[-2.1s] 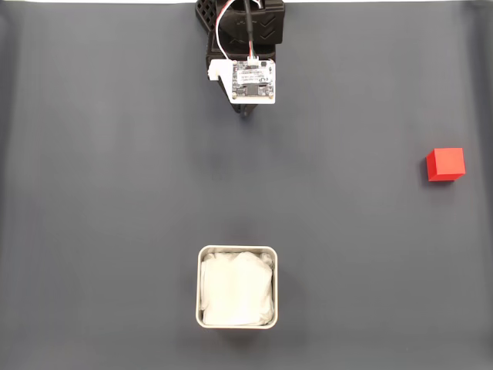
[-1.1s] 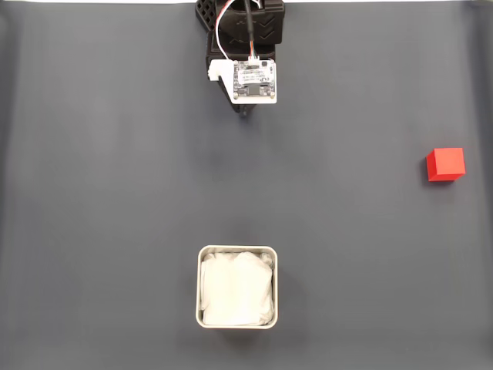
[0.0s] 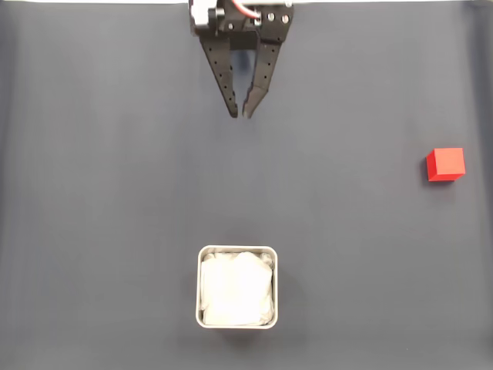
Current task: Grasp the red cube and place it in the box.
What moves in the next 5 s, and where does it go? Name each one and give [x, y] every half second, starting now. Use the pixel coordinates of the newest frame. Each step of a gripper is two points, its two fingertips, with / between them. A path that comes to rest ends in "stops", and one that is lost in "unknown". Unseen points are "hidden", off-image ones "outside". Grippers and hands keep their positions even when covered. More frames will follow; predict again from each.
black robot gripper: [235, 117]/[246, 117] [243, 136]/[255, 137] [294, 130]/[305, 127] [345, 123]/[355, 118] [395, 116]/[405, 108] [419, 120]/[435, 98] [425, 131]/[447, 98] [426, 144]/[454, 101] [430, 159]/[459, 111] [436, 173]/[464, 126] [439, 183]/[465, 136]

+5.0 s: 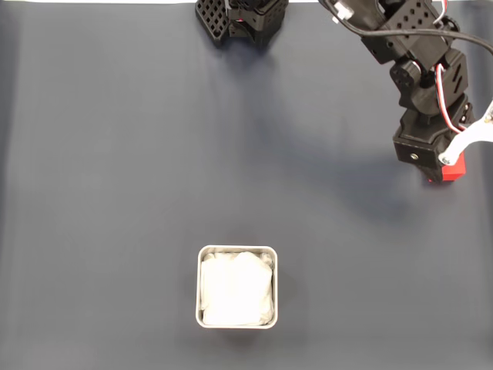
black robot gripper: [439, 183]/[465, 136] [446, 187]/[470, 142] [448, 188]/[472, 143] [451, 187]/[474, 143] [451, 183]/[474, 140] [442, 178]/[464, 136] [438, 173]/[461, 133] [435, 169]/[458, 130] [433, 168]/[456, 139] [435, 169]/[455, 147] [436, 174]/[456, 152]

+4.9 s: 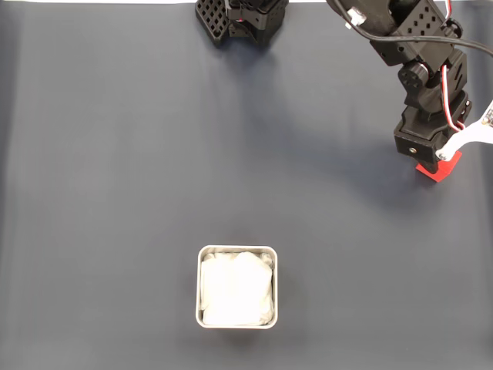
red cube: [439, 162] [448, 166] [442, 174] [418, 200] [386, 223] [354, 237] [321, 252] [283, 269] [251, 281] [235, 281] [236, 284]
black robot gripper: [434, 173]/[454, 151] [443, 177]/[463, 153] [435, 186]/[458, 160] [406, 211]/[435, 188] [371, 231]/[405, 215] [337, 243]/[375, 232] [301, 256]/[343, 250] [262, 271]/[306, 270] [230, 282]/[273, 287] [215, 282]/[257, 289] [216, 284]/[258, 291]

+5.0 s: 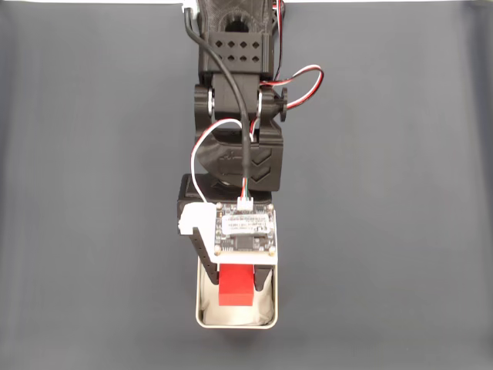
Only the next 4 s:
red cube: [236, 284] [236, 287] [247, 302] [233, 289] stops
black robot gripper: [216, 284]/[258, 291] [216, 288]/[258, 294] [216, 291]/[310, 281] [216, 290]/[322, 274] [216, 290]/[323, 274] [221, 275]/[304, 263] [233, 237]/[258, 235] [241, 156]/[251, 157] [243, 119]/[249, 120]

